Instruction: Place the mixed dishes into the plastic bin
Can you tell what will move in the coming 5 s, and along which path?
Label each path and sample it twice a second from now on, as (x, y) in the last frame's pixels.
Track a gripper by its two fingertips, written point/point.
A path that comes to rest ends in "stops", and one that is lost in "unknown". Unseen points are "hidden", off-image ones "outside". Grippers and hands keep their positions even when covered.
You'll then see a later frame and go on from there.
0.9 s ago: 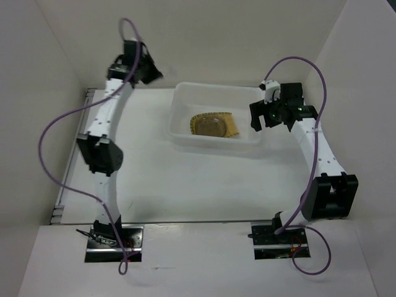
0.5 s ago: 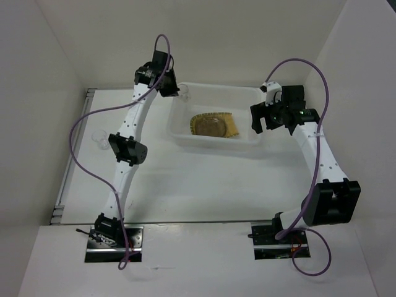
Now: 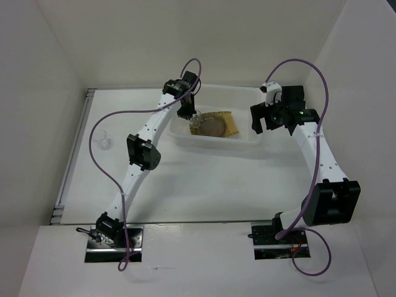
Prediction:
clear plastic cup: (196, 120) (186, 105) (187, 101) (188, 108) stops
robot's left gripper: (188, 119)/(188, 119) (179, 107)/(179, 107) (181, 102)/(181, 102) (180, 111)/(183, 110) (171, 95)/(182, 91) (100, 88)/(112, 79) (79, 126)/(89, 114) (92, 153)/(100, 144) (90, 143)/(97, 134) (91, 144)/(97, 138) (95, 139)/(95, 139)
robot's right gripper: (253, 127)/(272, 119) (254, 128)/(273, 120) (257, 129)/(276, 120) (263, 129)/(283, 121) (261, 129)/(280, 122) (257, 131)/(275, 124) (254, 134)/(270, 128) (248, 130)/(262, 124) (249, 131)/(263, 125) stops

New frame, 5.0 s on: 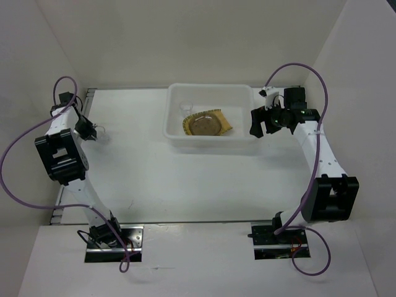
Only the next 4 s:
clear plastic cup: (186, 109) (186, 109) (186, 109) (186, 109) hidden hidden hidden hidden (163, 136)
clear plastic cup: (101, 135) (141, 110) (165, 92) (188, 90) (216, 113) (219, 120) (220, 128) (219, 131) (218, 131)
translucent white plastic bin: (210, 115) (210, 115) (210, 115) (210, 115) (208, 117) (199, 130) (195, 137) stops
brown glass plate: (205, 126) (205, 126) (205, 126) (205, 126) (202, 128) (192, 141) (189, 148) stops
yellow woven tray: (207, 123) (207, 123) (207, 123) (207, 123) (204, 125) (194, 138) (191, 146) stops
robot's left gripper: (96, 138)/(96, 138) (146, 91)/(146, 91) (158, 94)/(158, 94) (181, 91)/(181, 91) (211, 115)/(211, 115) (214, 120)/(214, 120) (211, 126)/(214, 126) (199, 119)/(213, 120) (121, 95)/(137, 87)
robot's right gripper: (250, 132)/(266, 125) (252, 128)/(267, 122) (248, 128)/(263, 123) (246, 120)/(259, 116) (247, 121)/(252, 119) (237, 126)/(241, 124) (234, 132)/(238, 129) (234, 134)/(243, 130) (238, 118)/(248, 111)

